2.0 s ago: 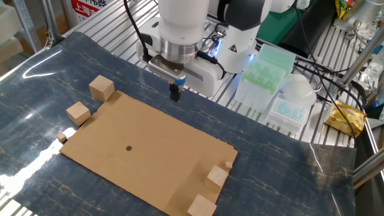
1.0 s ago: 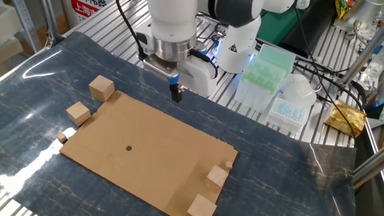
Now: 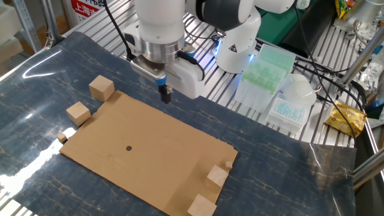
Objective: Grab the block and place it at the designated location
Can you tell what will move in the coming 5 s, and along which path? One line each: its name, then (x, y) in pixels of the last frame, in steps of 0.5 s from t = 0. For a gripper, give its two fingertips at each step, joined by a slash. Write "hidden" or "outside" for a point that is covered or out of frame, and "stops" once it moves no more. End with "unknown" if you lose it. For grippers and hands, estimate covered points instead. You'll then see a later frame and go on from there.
gripper: (167, 102)/(167, 102) (162, 102)/(162, 102) (161, 101)/(161, 101) (161, 101)/(161, 101) (161, 101)/(161, 101) (160, 100)/(160, 100) (155, 97)/(155, 97) (139, 89)/(139, 89) (125, 81)/(125, 81) (121, 78)/(121, 78) (121, 78)/(121, 78)

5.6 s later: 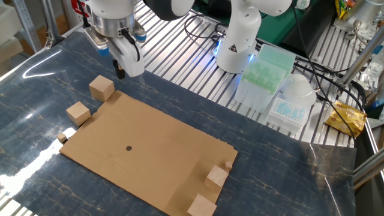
gripper: (121, 78)/(121, 78) (121, 78)/(121, 78) (122, 77)/(122, 77) (122, 77)/(122, 77) (122, 77)/(122, 77) (116, 67)/(128, 85) (111, 60)/(124, 77) (108, 56)/(122, 73) (98, 49)/(114, 64) (89, 44)/(106, 57) (90, 51)/(108, 62)

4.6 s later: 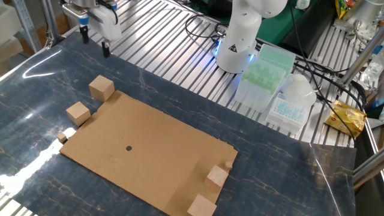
gripper: (89, 45)/(107, 57) (90, 51)/(108, 62) (91, 57)/(109, 67) (92, 59)/(109, 69) (92, 57)/(109, 69) (93, 59)/(110, 71) (94, 65)/(111, 77) (95, 73)/(111, 85) (96, 78)/(112, 90) (96, 80)/(112, 92) (96, 82)/(112, 93)

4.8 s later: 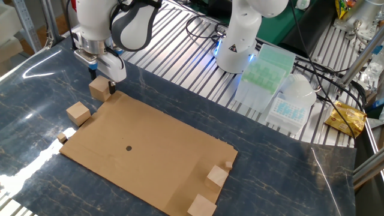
large wooden cube: (102, 88) (102, 88) (102, 88) (102, 88) (101, 88) (101, 86) (100, 79) (103, 80) (107, 85) (111, 93) (112, 99)
gripper: (96, 81)/(112, 93) (95, 82)/(112, 93) (95, 82)/(112, 93) (95, 82)/(112, 93) (95, 82)/(112, 93) (98, 81)/(108, 89) (96, 72)/(107, 80) (99, 73)/(110, 82) (101, 74)/(110, 84) (109, 85)/(117, 96) (111, 92)/(118, 103)

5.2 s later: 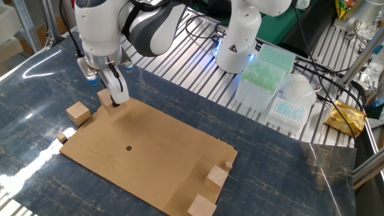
large wooden cube: (112, 101) (112, 101) (112, 101) (113, 105) (119, 115) (124, 125) (125, 132) (125, 137) (125, 141) stops
gripper: (109, 93)/(116, 105) (109, 93)/(117, 105) (108, 93)/(117, 105) (110, 96)/(118, 108) (117, 106)/(124, 119) (123, 116)/(129, 130) (123, 123)/(129, 137) (124, 126)/(130, 140) (124, 132)/(129, 146) stops

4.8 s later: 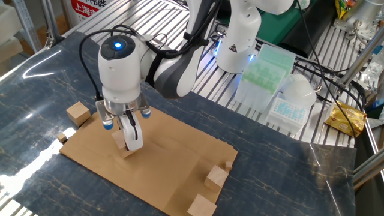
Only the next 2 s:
gripper: (123, 134)/(129, 147) (123, 134)/(129, 147) (125, 128)/(134, 149) (127, 123)/(138, 145) (131, 106)/(146, 127)

